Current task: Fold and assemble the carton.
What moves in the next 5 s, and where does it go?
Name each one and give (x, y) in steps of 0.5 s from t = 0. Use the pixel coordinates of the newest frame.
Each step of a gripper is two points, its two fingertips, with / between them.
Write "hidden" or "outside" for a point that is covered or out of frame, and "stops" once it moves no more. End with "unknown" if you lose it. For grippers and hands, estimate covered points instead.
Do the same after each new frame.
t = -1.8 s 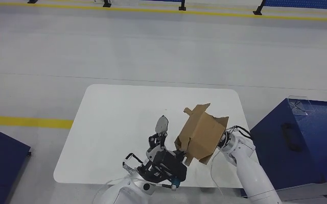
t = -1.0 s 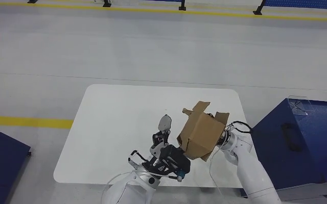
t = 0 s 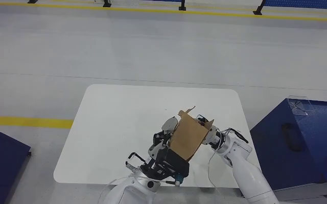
brown cardboard carton: (188, 136) (182, 134) (177, 132) (178, 131) (182, 136) (188, 143) (189, 143) (189, 141) (192, 137) (199, 133) (204, 134)
robot's left gripper: (174, 117)/(192, 131) (182, 123)/(182, 123) (170, 118)/(170, 119) (172, 121)/(172, 121) (176, 133)/(176, 132) (184, 144)/(185, 144) (185, 147)/(185, 147) (176, 140)/(181, 132) (168, 146)/(180, 126) (159, 133)/(170, 118) (167, 131)/(187, 127)
robot's right gripper: (184, 118)/(184, 118) (192, 109)/(178, 129) (233, 94)/(202, 120) (249, 94)/(212, 119) (250, 109)/(212, 132) (225, 126)/(202, 145) (202, 133)/(194, 143) (194, 138)/(194, 138) (199, 136)/(198, 137) (207, 126)/(207, 126) (212, 128)/(212, 128)

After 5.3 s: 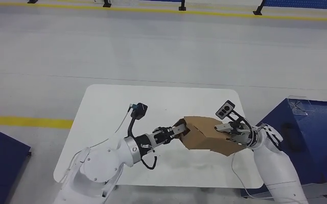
brown cardboard carton: (208, 135) (211, 131) (212, 129) (207, 132) (195, 140) (194, 143) (192, 144) (202, 133) (205, 134) (214, 136) (213, 134)
robot's left gripper: (166, 133)/(186, 126) (167, 135)/(186, 126) (165, 134)/(184, 124) (164, 135)/(183, 123) (154, 129)/(168, 122) (169, 135)/(188, 130) (177, 140)/(197, 140) (165, 136)/(184, 137) (166, 137)/(196, 136) (173, 136)/(206, 134) (174, 135)/(205, 131)
robot's right gripper: (215, 128)/(214, 128) (221, 123)/(221, 124) (220, 122)/(220, 122) (218, 122)/(218, 122) (201, 136)/(201, 136) (199, 143)/(199, 143) (193, 146)/(193, 146) (214, 125)/(214, 125) (214, 127)/(214, 128) (217, 127)/(217, 127) (219, 125)/(218, 125)

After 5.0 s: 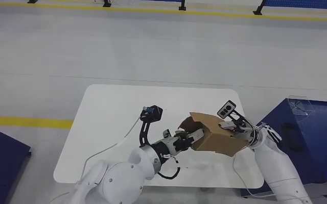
brown cardboard carton: (213, 134) (213, 127) (211, 130) (209, 133) (207, 135) (206, 138) (204, 142) (206, 138) (205, 138) (202, 144) (198, 146)
robot's left gripper: (174, 135)/(205, 131) (155, 126)/(173, 113) (156, 142)/(177, 135) (161, 142)/(183, 136) (157, 136)/(177, 129) (157, 135)/(177, 136) (156, 134)/(177, 131) (156, 134)/(177, 127) (153, 141)/(173, 135) (159, 145)/(182, 141) (155, 142)/(178, 134)
robot's right gripper: (219, 125)/(218, 125) (224, 119)/(223, 119) (223, 123)/(223, 124) (216, 128)/(216, 129) (216, 129)/(216, 129) (216, 131)/(215, 131) (211, 139)/(210, 139) (216, 137)/(215, 137) (219, 131)/(218, 131) (211, 139)/(210, 139) (204, 141)/(204, 142)

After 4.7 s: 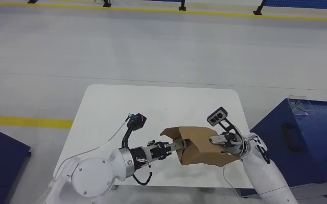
brown cardboard carton: (201, 146) (196, 146) (193, 147) (198, 142) (199, 144) (199, 148) (199, 151) (199, 153) (198, 154) (195, 148) (188, 130)
robot's left gripper: (159, 147)/(184, 143) (151, 139)/(169, 129) (156, 144)/(178, 137) (159, 142)/(184, 137) (134, 134)/(153, 122) (146, 143)/(167, 137) (155, 151)/(179, 149) (160, 157)/(187, 156) (158, 152)/(182, 148) (139, 138)/(158, 129) (139, 138)/(158, 129)
robot's right gripper: (210, 140)/(209, 140) (204, 139)/(204, 139) (201, 142)/(200, 142) (205, 137)/(205, 138) (194, 132)/(194, 132) (199, 134)/(199, 134) (199, 138)/(199, 138) (198, 144)/(198, 144) (200, 142)/(200, 142) (199, 136)/(199, 136) (191, 125)/(191, 125)

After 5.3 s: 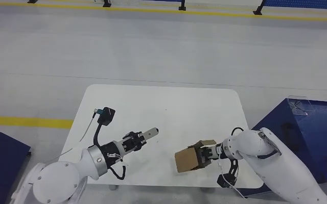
brown cardboard carton: (192, 158) (175, 144) stops
robot's left gripper: (139, 138)/(158, 129) (139, 138)/(158, 129) (139, 138)/(158, 129) (139, 138)/(158, 129) (137, 153)/(165, 145) (143, 154)/(171, 146) (147, 152)/(174, 145) (148, 152)/(175, 144) (148, 153)/(175, 144) (147, 150)/(173, 140) (129, 134)/(156, 120)
robot's right gripper: (199, 157)/(198, 157) (192, 137)/(176, 134) (212, 100)/(202, 117) (207, 109)/(206, 110) (208, 106)/(204, 132) (199, 123)/(214, 138) (188, 135)/(208, 143) (181, 141)/(202, 145) (179, 142)/(201, 144) (177, 140)/(200, 140) (191, 137)/(208, 140)

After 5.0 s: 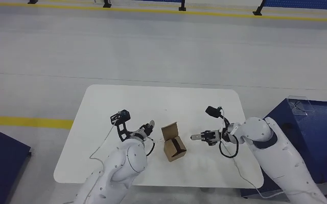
brown cardboard carton: (174, 144) (175, 145) (176, 149) (176, 152) (176, 154) (177, 155) (176, 155) (175, 155) (173, 154) stops
robot's left gripper: (129, 134)/(156, 120) (140, 130)/(167, 123) (142, 138)/(171, 135) (144, 142)/(173, 140) (146, 145)/(175, 145) (148, 148)/(177, 149) (149, 148)/(178, 148) (149, 149)/(178, 149) (150, 149)/(178, 149) (147, 149)/(176, 149) (151, 145)/(181, 144)
robot's right gripper: (191, 137)/(208, 140) (190, 159)/(211, 154) (190, 151)/(211, 147) (195, 161)/(214, 154) (186, 153)/(208, 148) (188, 144)/(208, 145) (187, 151)/(205, 150) (183, 151)/(203, 148) (182, 151)/(203, 148) (181, 148)/(202, 146) (178, 152)/(200, 149)

